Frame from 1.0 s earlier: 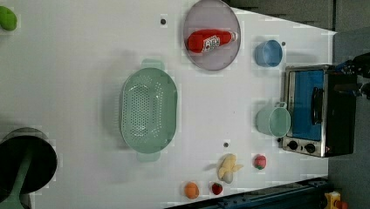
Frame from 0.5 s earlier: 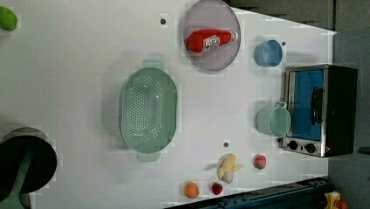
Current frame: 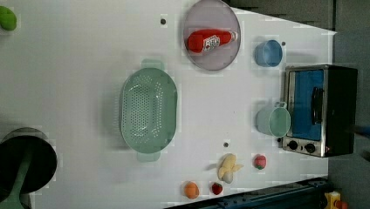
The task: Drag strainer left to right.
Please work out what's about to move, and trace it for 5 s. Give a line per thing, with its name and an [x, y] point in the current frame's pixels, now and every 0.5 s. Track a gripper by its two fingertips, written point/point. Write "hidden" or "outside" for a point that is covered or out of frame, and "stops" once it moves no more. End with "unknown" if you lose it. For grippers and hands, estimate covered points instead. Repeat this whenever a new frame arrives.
green oval strainer: [148, 110] [148, 110] [148, 110] [148, 110] [151, 110] [166, 110] [183, 108] [207, 109] [225, 114] [237, 114] [248, 115]
black robot gripper: [347, 128]/[361, 155] [215, 119]/[239, 139] [177, 108]/[193, 135] [161, 104]/[172, 133] [157, 103]/[163, 131] [172, 101]/[176, 129] [191, 96]/[193, 123] [210, 101]/[212, 125] [224, 105]/[226, 128] [238, 103]/[239, 126] [249, 104]/[251, 126]

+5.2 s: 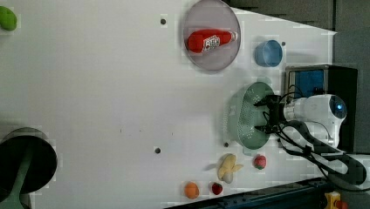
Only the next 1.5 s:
black robot gripper: [254, 104]/[254, 127] [272, 99]/[279, 123] [309, 102]/[318, 127] [360, 112]/[367, 136]

